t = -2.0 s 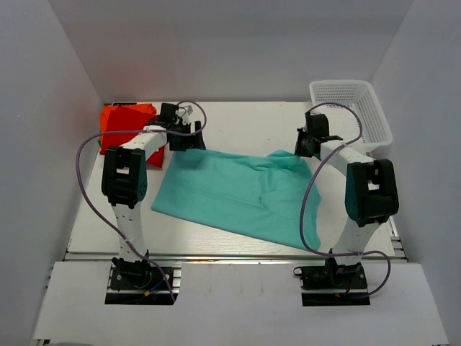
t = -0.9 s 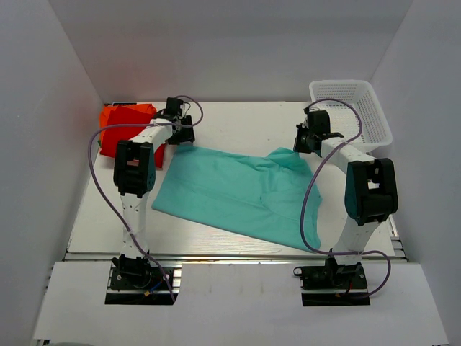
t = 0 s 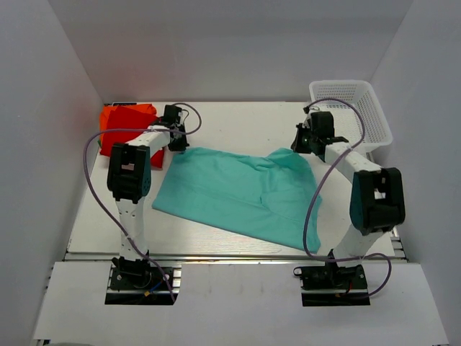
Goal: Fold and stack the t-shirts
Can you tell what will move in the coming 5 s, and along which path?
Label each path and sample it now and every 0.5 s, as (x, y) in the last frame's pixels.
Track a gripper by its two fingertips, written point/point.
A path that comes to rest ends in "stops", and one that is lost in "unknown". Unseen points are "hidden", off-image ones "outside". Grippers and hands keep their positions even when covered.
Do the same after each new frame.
teal t-shirt: (241, 195) (242, 201) (240, 206) (237, 208) stops
robot's left gripper: (184, 150)/(184, 150) (177, 154)/(177, 154) (172, 159)/(172, 159) (162, 166)/(179, 162) (173, 151)/(193, 146) (187, 167)/(207, 164) (183, 175)/(202, 171) stops
robot's right gripper: (293, 147)/(293, 147) (296, 170)/(296, 170) (289, 198)/(289, 198) (271, 231)/(286, 231) (266, 208)/(281, 206) (250, 211)/(263, 207) (254, 237)/(267, 228) (250, 210)/(267, 205) (245, 227)/(259, 223) (255, 211)/(272, 207) (266, 213)/(285, 216)

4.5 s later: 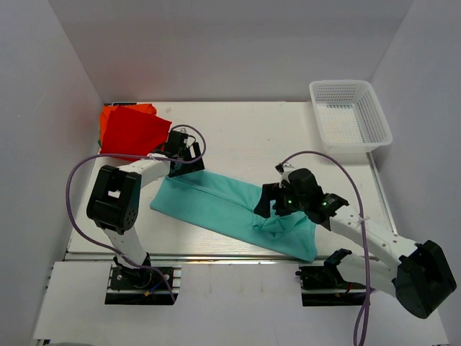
teal t-shirt: (236, 212) (236, 210) (236, 198) (240, 192) (245, 192) (245, 192) (245, 186) (249, 172) stops
robot's left gripper: (182, 173)/(202, 168) (180, 175)/(200, 170) (177, 200)/(198, 194) (206, 227)/(225, 226) (230, 233)/(246, 243) (205, 204)/(228, 208) (189, 210)/(213, 211) (190, 211)/(214, 213) (206, 220)/(228, 224) (219, 227)/(230, 229) (233, 230)/(233, 230)
robot's right gripper: (255, 211)/(272, 207) (266, 213)/(285, 216) (263, 179)/(280, 184) (249, 146)/(265, 148) (252, 141)/(269, 140) (249, 170)/(270, 169) (252, 189)/(273, 189) (258, 162)/(278, 162) (265, 207)/(284, 208) (264, 230)/(275, 232) (272, 230)/(272, 230)

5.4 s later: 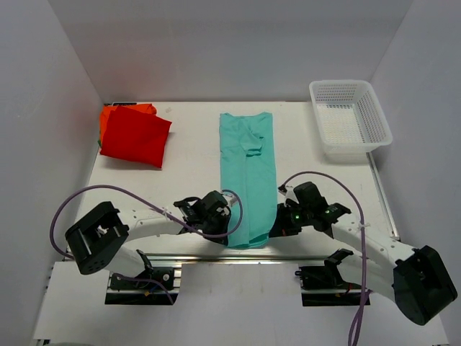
teal t-shirt: (248, 179) (249, 164) (250, 154) (249, 150) (248, 148) stops
robot's left gripper: (227, 243)/(227, 243) (236, 201)/(236, 201) (226, 169)/(226, 169) (226, 152)/(226, 152) (212, 145)/(229, 139) (204, 138)/(222, 132) (219, 179)/(236, 178) (225, 179)/(241, 180) (221, 180)/(238, 181) (209, 179)/(228, 180) (214, 181)/(223, 181)
robot's right gripper: (269, 235)/(269, 235) (265, 197)/(265, 197) (269, 164)/(269, 164) (266, 149)/(266, 149) (255, 131)/(268, 135) (259, 132)/(275, 137) (239, 157)/(251, 160) (223, 143)/(234, 146) (223, 127)/(234, 131) (249, 140)/(264, 142) (268, 176)/(282, 180)

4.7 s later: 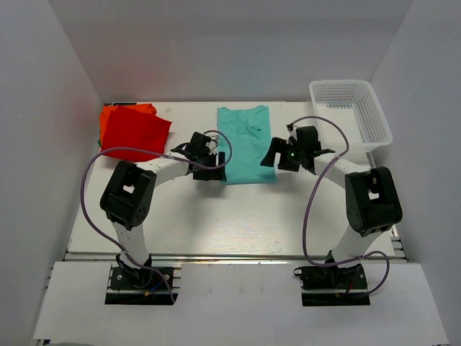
teal t-shirt: (246, 146) (246, 147) (247, 155) (247, 180) (248, 191) (249, 189) (248, 180) (244, 159) (240, 132) (240, 130) (239, 141)
robot's left gripper: (210, 180)/(226, 180) (218, 181)/(222, 181) (223, 195)/(223, 195) (225, 217)/(225, 217) (226, 214)/(226, 214) (227, 193)/(227, 193) (219, 179)/(219, 179) (218, 151)/(218, 151) (203, 123)/(214, 115) (205, 114)/(219, 108) (229, 137)/(243, 134)
robot's right gripper: (262, 164)/(278, 167) (269, 180)/(275, 181) (273, 192)/(273, 192) (283, 209)/(283, 209) (283, 199)/(283, 199) (281, 181)/(281, 181) (274, 162)/(274, 162) (265, 138)/(265, 138) (254, 112)/(263, 116) (254, 111)/(267, 114) (245, 133)/(256, 138)

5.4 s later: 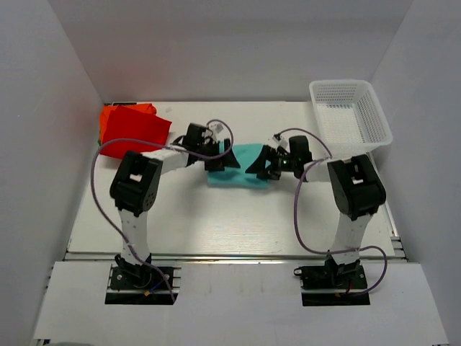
teal t-shirt: (238, 167) (240, 197) (241, 216) (242, 214) (243, 209) (240, 205) (238, 203) (237, 202) (237, 202) (240, 202) (228, 191)
robot's left gripper: (225, 170)/(240, 168) (202, 191)/(221, 193) (198, 207)/(213, 205) (210, 208)/(210, 208) (215, 192)/(215, 192) (215, 188)/(215, 188) (207, 183)/(210, 183) (194, 185)/(215, 181) (201, 200)/(220, 198) (220, 202)/(223, 202) (213, 182)/(213, 182)
robot's right gripper: (246, 171)/(257, 176) (258, 204)/(271, 201) (251, 186)/(264, 186) (251, 190)/(252, 190) (256, 184)/(256, 184) (261, 184)/(261, 184) (256, 178)/(256, 178) (250, 170)/(265, 170) (249, 198)/(260, 197) (247, 200)/(258, 201) (253, 190)/(265, 187)

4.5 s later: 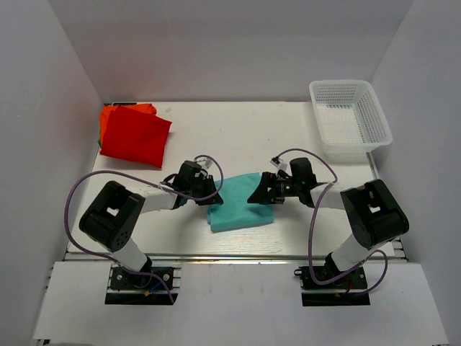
teal t-shirt: (240, 202) (228, 191) (191, 156) (166, 137) (150, 129) (142, 130) (140, 130) stops
robot's left gripper: (220, 202)/(223, 202) (212, 182)/(212, 182) (185, 144)/(185, 144) (153, 116)/(153, 116) (130, 116)/(130, 116) (106, 115)/(128, 122) (97, 120)/(120, 124) (102, 130)/(122, 132) (117, 136)/(117, 136) (101, 128)/(121, 129) (112, 132)/(121, 133)
robot's right gripper: (247, 200)/(258, 201) (253, 190)/(265, 187) (262, 192)/(277, 189) (263, 194)/(279, 192) (260, 194)/(276, 192) (257, 192)/(272, 191) (254, 191)/(269, 191) (252, 189)/(266, 189) (251, 190)/(265, 190) (250, 188)/(264, 188) (248, 186)/(261, 187)

